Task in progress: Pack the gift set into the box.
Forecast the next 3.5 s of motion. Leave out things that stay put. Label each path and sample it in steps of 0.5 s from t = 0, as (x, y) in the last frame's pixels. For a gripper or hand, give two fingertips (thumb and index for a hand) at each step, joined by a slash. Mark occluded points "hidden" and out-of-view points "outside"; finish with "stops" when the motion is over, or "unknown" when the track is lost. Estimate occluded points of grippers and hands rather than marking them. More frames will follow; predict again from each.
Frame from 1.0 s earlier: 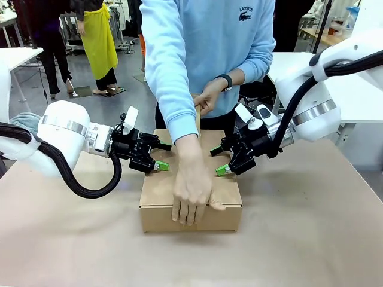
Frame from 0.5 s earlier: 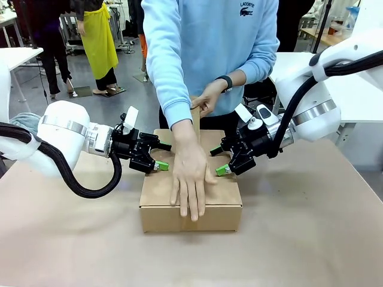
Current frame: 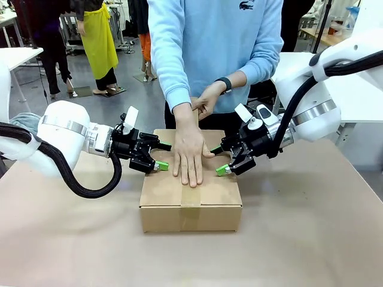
brown packing tape strip: (191, 164) (191, 169) (191, 172) stops
hand on the left: (214, 155)/(200, 184) (215, 138)/(198, 161) (210, 120)/(197, 139) (200, 129)/(195, 138) (203, 120)/(203, 127) (161, 136)/(156, 145) (167, 134)/(162, 143) (164, 132)/(159, 142)
hand on the right: (190, 109)/(191, 102) (196, 112)/(198, 117) (200, 121)/(201, 127) (212, 125)/(214, 128) (226, 132)/(232, 136) (230, 136)/(237, 141) (226, 136)/(232, 142) (231, 138)/(236, 143)
robot's left gripper: (168, 168)/(171, 149) (168, 169)/(171, 149) (168, 168)/(171, 149) (168, 168)/(171, 149) (166, 165)/(172, 145) (79, 137)/(93, 106) (68, 139)/(81, 109) (69, 139)/(83, 108)
robot's right gripper: (212, 155)/(217, 172) (212, 155)/(217, 172) (212, 155)/(217, 172) (212, 155)/(217, 172) (212, 151)/(218, 168) (287, 90)/(294, 109) (298, 93)/(302, 111) (296, 91)/(300, 110)

